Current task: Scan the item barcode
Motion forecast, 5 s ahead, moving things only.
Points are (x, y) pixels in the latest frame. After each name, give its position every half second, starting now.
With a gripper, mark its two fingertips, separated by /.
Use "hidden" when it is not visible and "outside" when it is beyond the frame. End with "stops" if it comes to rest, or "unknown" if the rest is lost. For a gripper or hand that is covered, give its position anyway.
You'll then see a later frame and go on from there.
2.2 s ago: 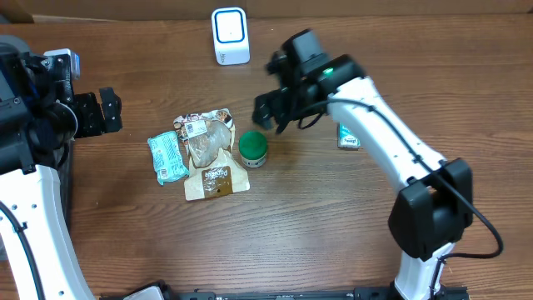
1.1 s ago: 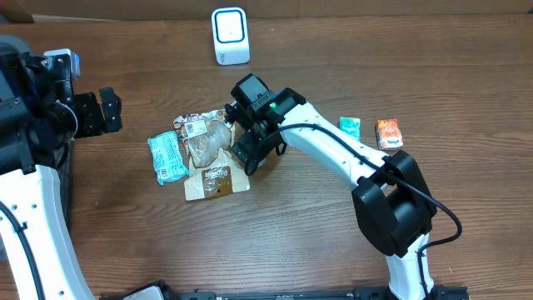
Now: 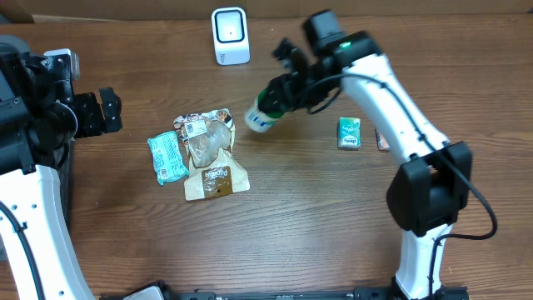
green-lidded jar: (263, 112) (281, 97) (279, 97) (261, 63) (244, 20) (234, 4) (229, 6) (222, 24) (240, 84) (291, 135) (320, 130)
robot's right gripper: (265, 107)/(281, 104) (288, 90)/(297, 96) (287, 90)/(294, 96) (257, 56)/(277, 49) (235, 18)/(253, 1) (234, 24)/(244, 4) (234, 25)/(242, 5) (219, 46)/(227, 24) (239, 100)/(255, 82) (285, 144)/(301, 131) (320, 130)/(340, 121)

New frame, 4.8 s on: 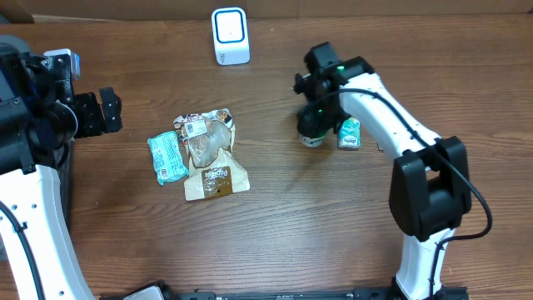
green-lidded jar: (311, 131) (333, 128) (350, 126) stops
small teal tissue pack: (349, 133) (361, 134) (372, 135) stops
robot's left gripper: (70, 109)/(120, 102) (70, 109)/(120, 102) (70, 109)/(120, 102) (70, 109)/(120, 102) (70, 109)/(120, 102) (70, 109)/(120, 102) (70, 109)/(120, 102) (70, 109)/(120, 102) (139, 100)/(148, 99) (205, 141)/(205, 141) (196, 153)/(196, 153)
robot's right gripper: (308, 132)/(327, 122) (336, 127)/(356, 119) (343, 139)/(375, 129) (324, 93)/(360, 85) (256, 113)/(280, 108) (231, 136)/(252, 133) (232, 142)/(252, 141) stops

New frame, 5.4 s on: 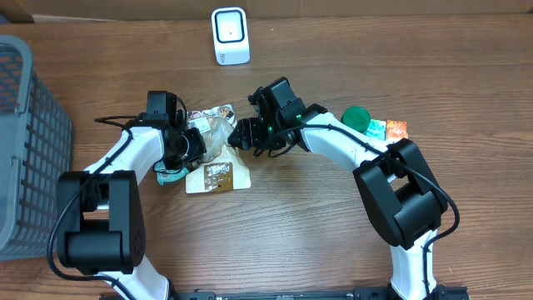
beige and brown snack pouch: (214, 150) (216, 148) (215, 149) (213, 149) (217, 152) (243, 136) (252, 129) (258, 123) (263, 118) (275, 73) hidden
robot's left gripper: (200, 155)/(201, 155) (203, 154)/(203, 154) (203, 154)/(203, 154) (203, 154)/(203, 154) (199, 158)/(199, 158) (163, 116)/(163, 115) (112, 116)/(113, 116) (88, 124)/(129, 109) stops
robot's right gripper: (232, 142)/(251, 142) (224, 146)/(243, 151) (216, 152)/(229, 157) (212, 153)/(221, 155) (227, 160)/(228, 160) (253, 144)/(255, 143) (266, 127)/(268, 126) (273, 124)/(275, 124) (268, 126)/(270, 126) (283, 77)/(285, 77) (272, 14)/(274, 13)

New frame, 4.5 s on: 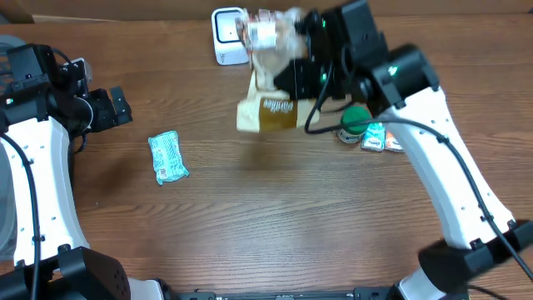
beige and brown snack pouch: (275, 73) hidden (268, 8) (266, 11) (262, 19) (297, 35) (398, 49) (401, 96) (399, 129) (401, 134) (408, 142)
robot's right gripper: (283, 77)/(285, 77) (272, 14)/(274, 13) (270, 12)/(272, 10) (272, 20)/(274, 18) (266, 24)/(267, 22) (278, 11)/(280, 9) (407, 60)/(410, 60) (419, 108)/(421, 109) (400, 133)/(404, 134) (391, 133)/(411, 136) (394, 103)/(434, 112)

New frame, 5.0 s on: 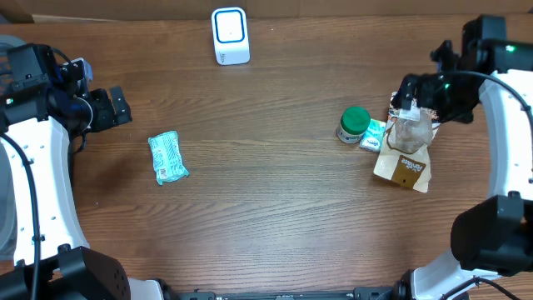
teal wipes packet: (167, 157) (167, 157) (167, 157) (167, 157) (167, 157) (167, 157) (167, 157) (167, 157) (196, 146) (239, 136) (241, 134)
robot's right gripper: (394, 103)/(434, 112) (313, 75)/(344, 76) (247, 93)/(279, 89) (179, 134)/(208, 129) (175, 156)/(198, 151) (174, 162)/(192, 157) (180, 161)/(190, 158) (177, 160)/(182, 158) (207, 147)/(207, 147) (243, 149)/(248, 150) (243, 127)/(268, 121)

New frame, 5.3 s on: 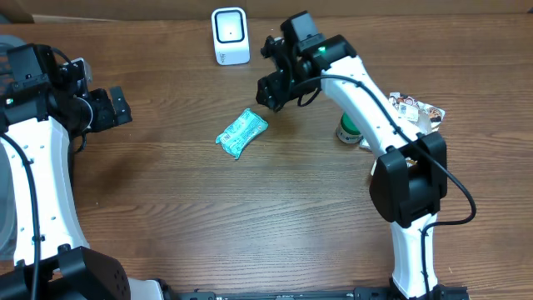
teal wipes packet: (242, 133) (242, 133) (239, 135) (234, 141) (246, 142) (270, 107) (276, 72) (270, 38) (261, 9) (242, 2) (244, 13)
robot's right gripper: (260, 100)/(283, 89) (255, 111)/(270, 102) (253, 119)/(260, 116) (244, 136)/(249, 134) (259, 135)/(260, 135) (286, 93)/(286, 93) (290, 89)/(290, 89) (285, 74)/(285, 74) outside (250, 0)/(250, 0) (248, 12)/(248, 12)

